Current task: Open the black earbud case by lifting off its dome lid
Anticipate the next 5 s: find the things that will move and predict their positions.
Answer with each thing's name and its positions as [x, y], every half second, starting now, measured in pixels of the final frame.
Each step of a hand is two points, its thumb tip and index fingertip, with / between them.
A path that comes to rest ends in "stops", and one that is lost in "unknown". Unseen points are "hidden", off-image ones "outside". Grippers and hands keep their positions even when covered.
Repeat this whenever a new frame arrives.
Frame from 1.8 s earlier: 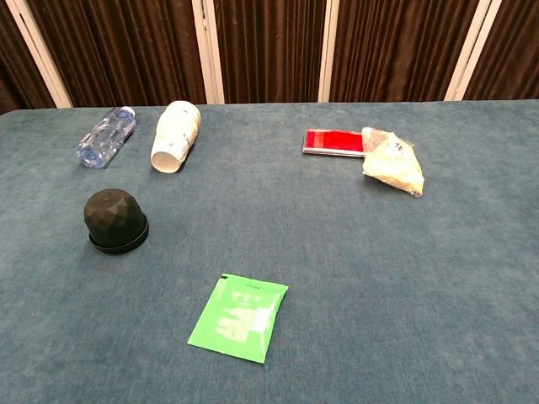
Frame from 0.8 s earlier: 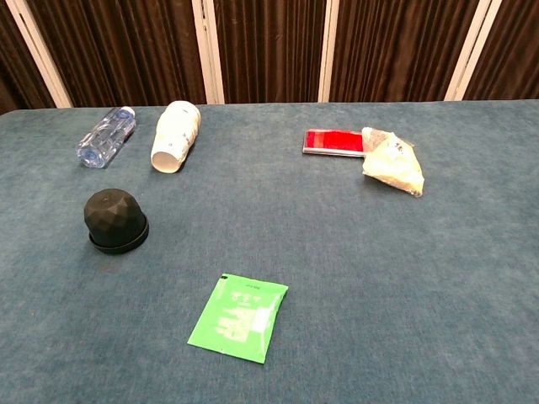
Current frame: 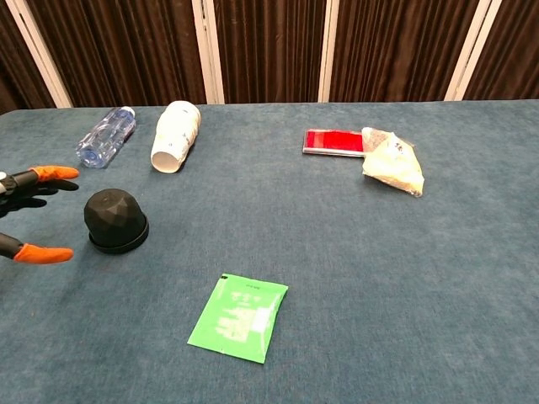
black faceted dome lid: [115, 218] [115, 218] [115, 218] [115, 218] [115, 218] [115, 218] [115, 219] [113, 218] [119, 202] [133, 128] [124, 156]
round black case base: [119, 231] [119, 231] [119, 231] [119, 231] [119, 231] [119, 231] [119, 231] [118, 231] [124, 215] [142, 145] [130, 171]
robot hand with orange fingertips: [72, 253]/[77, 173] [94, 251]/[94, 177] [110, 254]/[108, 182] [115, 256]/[115, 184] [118, 258]/[119, 185] [122, 254]/[123, 184] [126, 254]/[127, 184] [126, 253]/[127, 187] [132, 235]/[135, 172] [148, 165]/[139, 95] [136, 191]/[129, 128]

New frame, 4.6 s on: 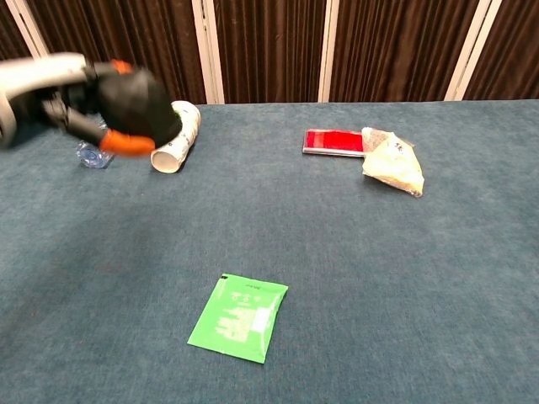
black faceted dome lid: [136, 107] [120, 168] [101, 139] [85, 99] [78, 52] [73, 159] [93, 182] [121, 206] [130, 213] stops
round black case base: [147, 125] [125, 183] [108, 156] [95, 117] [91, 71] [82, 174] [99, 196] [124, 219] [134, 227] stops
robot hand with orange fingertips: [152, 146]/[139, 72] [132, 203]/[126, 141] [114, 176]/[105, 108] [100, 138]/[90, 65] [100, 95]/[89, 23] [86, 194]/[81, 129] [105, 215]/[103, 155] [131, 238]/[133, 180] [139, 243]/[147, 186] [140, 240]/[152, 183] [134, 234]/[144, 176]

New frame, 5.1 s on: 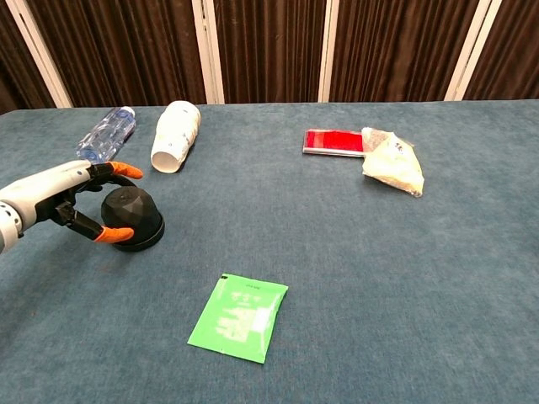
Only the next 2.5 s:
black faceted dome lid: [131, 215] [133, 211] [157, 189] [212, 211] [223, 221] [223, 221]
robot hand with orange fingertips: [132, 232]/[141, 175] [131, 224]/[140, 173] [155, 201]/[161, 151] [214, 223]/[219, 173] [229, 248]/[233, 170] [152, 185]/[165, 87]

